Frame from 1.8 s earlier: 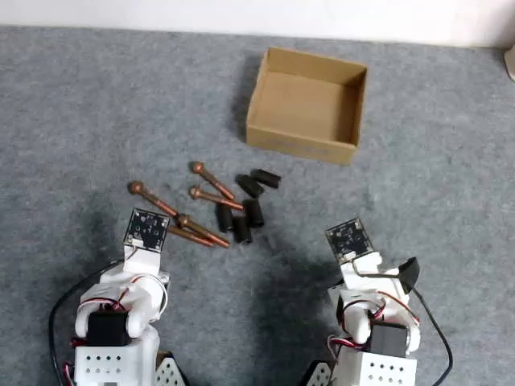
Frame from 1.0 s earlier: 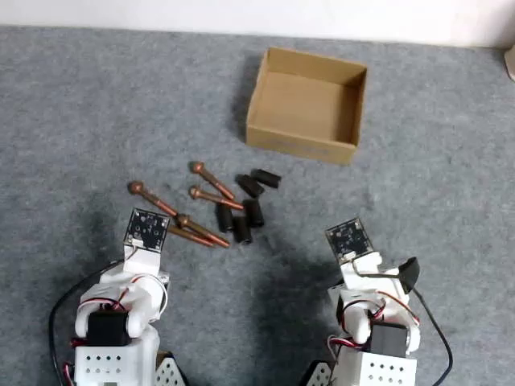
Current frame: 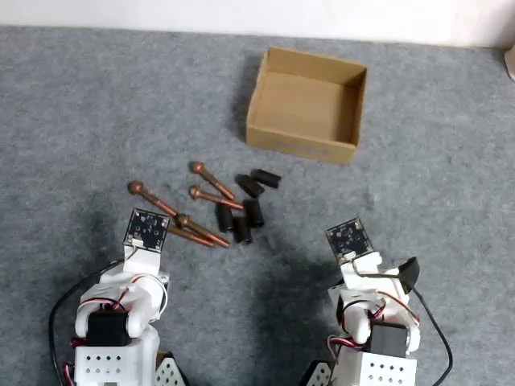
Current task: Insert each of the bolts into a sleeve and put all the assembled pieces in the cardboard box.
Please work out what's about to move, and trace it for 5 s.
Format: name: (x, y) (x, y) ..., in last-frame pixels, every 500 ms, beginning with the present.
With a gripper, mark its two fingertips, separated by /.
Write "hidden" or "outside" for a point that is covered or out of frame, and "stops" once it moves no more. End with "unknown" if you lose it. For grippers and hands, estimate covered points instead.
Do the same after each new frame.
left gripper: (145, 269)/(151, 271) (145, 269)/(151, 271) (143, 269)/(150, 270) (137, 265)/(143, 266) (130, 261)/(136, 262) (105, 225)/(111, 227) (104, 185)/(110, 186) (131, 192)/(137, 193) (144, 209)/(150, 210) (137, 209)/(143, 210) (136, 211)/(143, 211)
right gripper: (351, 280)/(357, 277) (351, 280)/(357, 277) (351, 280)/(357, 277) (351, 280)/(357, 277) (351, 280)/(357, 277) (356, 280)/(363, 277) (366, 279)/(373, 277) (370, 267)/(376, 266) (354, 225)/(360, 224) (289, 191)/(299, 187) (266, 193)/(281, 181)

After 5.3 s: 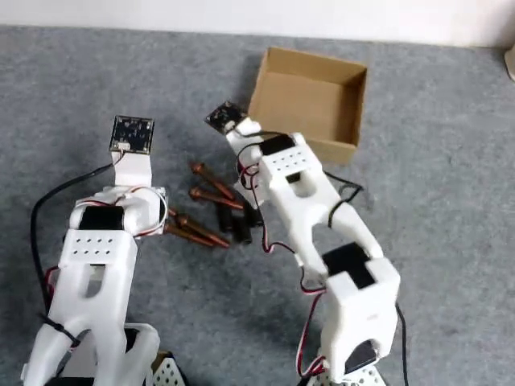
right gripper: (252, 194)/(271, 178) (245, 197)/(270, 177) (245, 198)/(270, 179) (249, 197)/(270, 180) (253, 196)/(271, 181) (254, 197)/(271, 183) (256, 201)/(274, 188) (273, 220)/(291, 208) (294, 243)/(312, 232) (306, 259)/(324, 247) (310, 257)/(329, 246)

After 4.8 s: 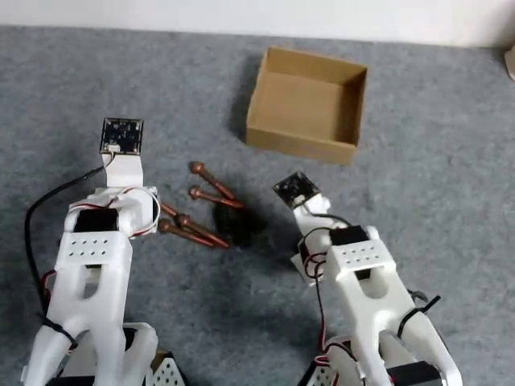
black sleeve: (221, 218) (221, 218) (221, 218) (221, 218) (221, 218) (221, 218) (221, 218) (221, 218) (221, 218) (214, 227) (211, 231)
copper bolt: (212, 179) (212, 179) (212, 179) (212, 179) (212, 179) (212, 179) (212, 179) (214, 178) (210, 180) (208, 183) (194, 171)
copper bolt: (215, 198) (215, 198) (215, 198) (215, 198) (215, 198) (215, 198) (215, 198) (215, 198) (214, 199) (201, 207) (195, 211)
left gripper: (129, 212)/(135, 213) (129, 212)/(135, 213) (129, 212)/(135, 213) (129, 212)/(135, 213) (131, 212)/(137, 213) (159, 184)/(167, 184) (193, 175)/(216, 171) (195, 183)/(220, 172) (196, 185)/(214, 175) (200, 184)/(211, 179) (187, 169)/(197, 167)
right gripper: (306, 261)/(324, 249) (317, 251)/(337, 241) (319, 245)/(342, 233) (317, 251)/(341, 241) (328, 245)/(343, 239) (331, 244)/(344, 239) (331, 244)/(344, 239) (331, 244)/(344, 239) (331, 244)/(344, 239) (331, 244)/(344, 239) (327, 233)/(341, 227)

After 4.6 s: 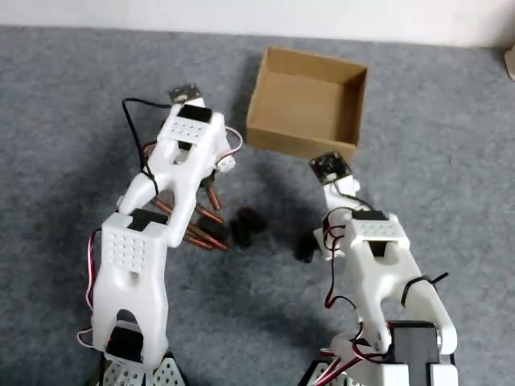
black sleeve: hidden hidden (332, 229) (287, 234) (261, 239) (265, 237) (270, 234) (275, 229) (277, 230) (278, 232) (277, 236)
copper bolt: (208, 183) (190, 168) (173, 153) (184, 168) (218, 178) (242, 188) (251, 197) (258, 205) (258, 207) (260, 210) (268, 219)
copper bolt: (183, 236) (181, 241) (178, 246) (178, 246) hidden hidden hidden hidden hidden hidden hidden
left gripper: (201, 183)/(211, 179) (183, 166)/(194, 164) (166, 148)/(176, 148) (177, 164)/(193, 162) (207, 172)/(228, 168) (231, 182)/(252, 179) (240, 190)/(259, 187) (246, 199)/(266, 197) (247, 200)/(266, 199) (248, 202)/(268, 200) (254, 210)/(276, 210)
right gripper: (331, 244)/(344, 239) (326, 231)/(340, 224) (321, 218)/(336, 209) (271, 224)/(286, 215) (244, 232)/(259, 221) (248, 230)/(264, 219) (255, 226)/(271, 215) (262, 222)/(277, 212) (263, 223)/(278, 212) (264, 224)/(279, 214) (263, 228)/(279, 217)

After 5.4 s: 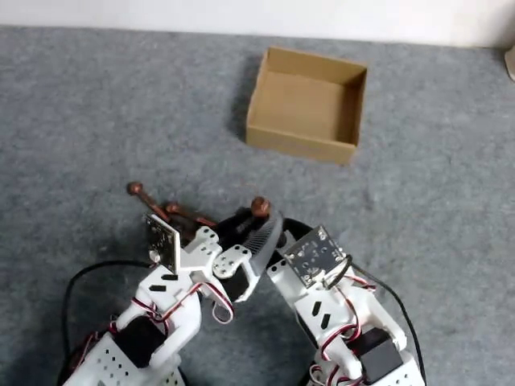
black sleeve: (277, 236) (278, 239) (283, 236) (286, 235) hidden hidden (335, 131) (335, 130) hidden hidden (336, 129)
copper bolt: (269, 222) (277, 235) (282, 232) (286, 231) hidden hidden (335, 129) (335, 128) hidden hidden (335, 126)
left gripper: (252, 208)/(281, 212) (248, 206)/(295, 224) (213, 196)/(235, 204) (190, 190)/(196, 191) (184, 188)/(190, 189) (177, 185)/(184, 188) stops
right gripper: (263, 228)/(279, 218) (264, 229)/(280, 219) (267, 227)/(284, 217) (279, 209)/(295, 200) (303, 167)/(318, 160) (327, 124)/(341, 120) (328, 123)/(346, 119) (326, 115)/(347, 112) (322, 142)/(344, 138) (321, 187)/(342, 183) (307, 249)/(328, 247)

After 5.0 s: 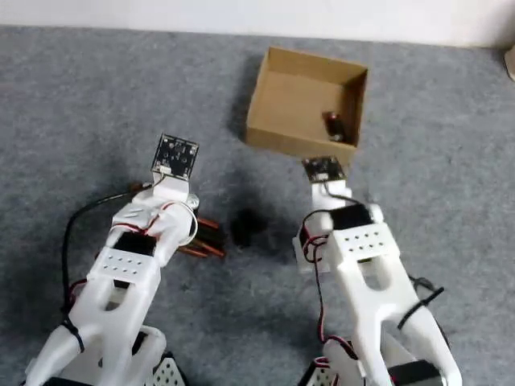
right gripper: (307, 249)/(328, 247) (284, 256)/(306, 255) (286, 240)/(307, 242) (303, 249)/(325, 253) (307, 250)/(332, 253) (303, 251)/(329, 251) (300, 249)/(325, 248) (296, 246)/(320, 245) (293, 245)/(316, 243) (294, 247)/(317, 246) (304, 245)/(322, 245)

